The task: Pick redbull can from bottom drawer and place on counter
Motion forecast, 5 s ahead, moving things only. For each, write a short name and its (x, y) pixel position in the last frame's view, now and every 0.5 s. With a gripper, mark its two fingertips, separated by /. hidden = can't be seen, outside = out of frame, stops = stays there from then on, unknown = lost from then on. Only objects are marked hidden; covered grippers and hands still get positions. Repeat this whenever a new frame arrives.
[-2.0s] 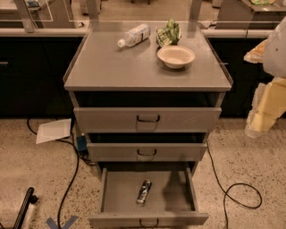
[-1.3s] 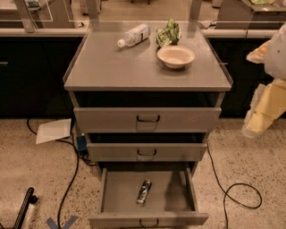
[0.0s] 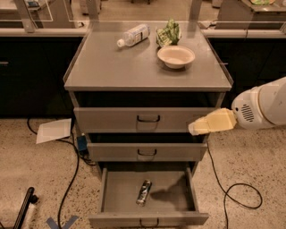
robot gripper: (191, 130)/(195, 127) (188, 129)/(192, 126) (170, 138)/(175, 135) (154, 150)/(159, 147) (148, 158)/(152, 156) (147, 160)/(151, 157) (149, 163)/(152, 161) (152, 170)/(155, 169) (154, 177)/(156, 176) (153, 178)/(156, 177) (150, 178)/(153, 178)

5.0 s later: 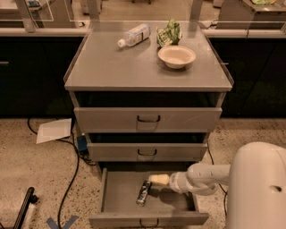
robot gripper: (150, 178)/(153, 178) (146, 179)/(149, 180) (142, 180)/(145, 181) (141, 181)/(144, 182) (139, 182)/(142, 184) (136, 180)/(139, 184) (134, 179)/(136, 183) (133, 179)/(136, 184) (133, 179)/(136, 184) (133, 180)/(137, 185) (135, 181)/(140, 187)

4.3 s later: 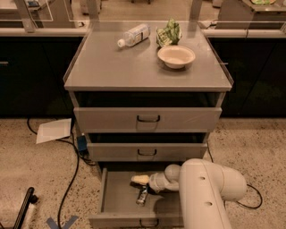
silver and blue Red Bull can: (144, 193) (143, 193) (143, 192) (142, 192) (140, 192) (139, 192) (140, 192) (143, 193) (152, 194) (159, 194) (160, 193)
robot gripper: (133, 179)/(136, 185) (134, 181)/(139, 186) (136, 182)/(142, 187) (137, 184)/(143, 189) (136, 184)/(143, 190) (136, 185)/(144, 192) (137, 185)/(144, 195) (142, 185)/(147, 192) (152, 186)/(156, 191) (159, 186)/(163, 191) (160, 185)/(163, 189)

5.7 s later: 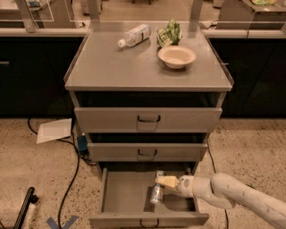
silver and blue Red Bull can: (158, 187) (158, 182) (155, 175) (156, 169) (158, 149) (155, 124) (143, 101) (132, 90) (134, 85) (136, 76) (136, 62)
robot gripper: (157, 180)/(160, 183) (156, 175)/(160, 177) (155, 167)/(159, 168) (155, 162)/(160, 161) (157, 143)/(162, 141) (154, 118)/(159, 115) (141, 96)/(147, 92) (128, 85)/(134, 81) (130, 80)/(137, 77) (132, 70)/(139, 68) (133, 55)/(139, 55)

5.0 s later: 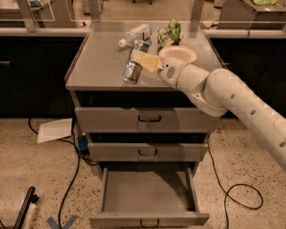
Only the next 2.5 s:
silver and blue Red Bull can: (136, 62) (138, 57) (138, 54) (135, 55) (136, 55) (138, 53)
robot gripper: (133, 55)/(139, 55) (135, 49)/(141, 50) (135, 47)/(140, 47) (133, 47)/(139, 48) (135, 48)/(140, 49) (137, 51)/(143, 48)

